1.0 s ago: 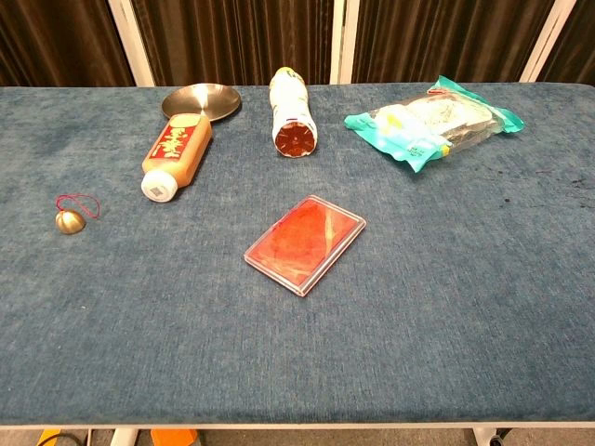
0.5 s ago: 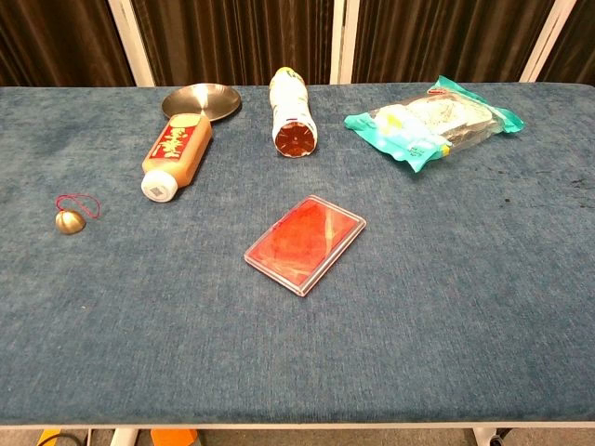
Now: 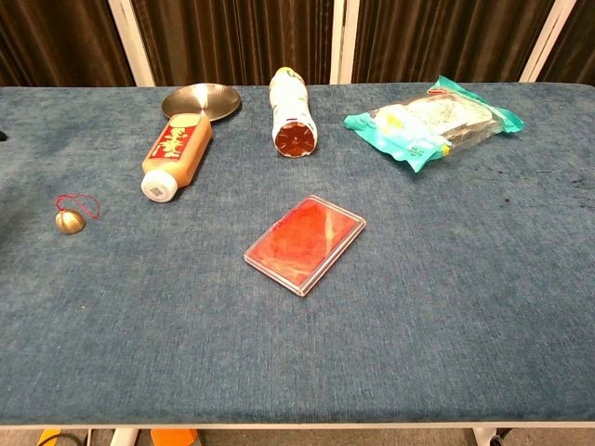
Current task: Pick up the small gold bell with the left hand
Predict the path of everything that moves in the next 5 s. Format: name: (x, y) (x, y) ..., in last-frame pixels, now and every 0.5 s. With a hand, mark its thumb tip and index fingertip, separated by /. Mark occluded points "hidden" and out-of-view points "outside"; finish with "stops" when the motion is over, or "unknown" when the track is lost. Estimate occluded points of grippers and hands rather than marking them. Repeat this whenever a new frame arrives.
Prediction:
small gold bell with red string: (71, 220) (71, 220) (71, 220) (71, 220) (71, 220) (71, 220) (71, 220) (71, 221) (69, 213) (59, 175) (48, 155)
left robot hand: (0, 228)/(6, 138) (31, 239)/(57, 173) (55, 232)/(76, 190) (54, 226)/(65, 202) (57, 220)/(63, 205) (61, 216)/(61, 207) (65, 213)/(64, 206) (66, 212)/(61, 207) (63, 204)/(59, 199) (53, 165)/(47, 161) (42, 144)/(36, 139)

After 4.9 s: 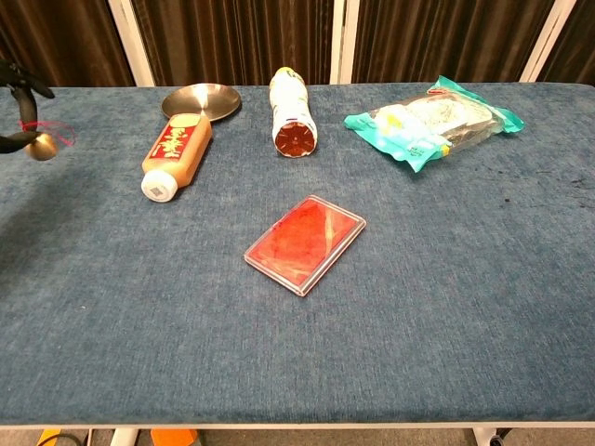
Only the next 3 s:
small gold bell with red string: (42, 146) (70, 190) (54, 191) (83, 203) (92, 214) stops
left robot hand: (38, 136)/(31, 130) (60, 180)/(55, 175) (46, 183)/(42, 177) (76, 195)/(72, 189) (88, 205)/(83, 200) (85, 208)/(98, 181) outside

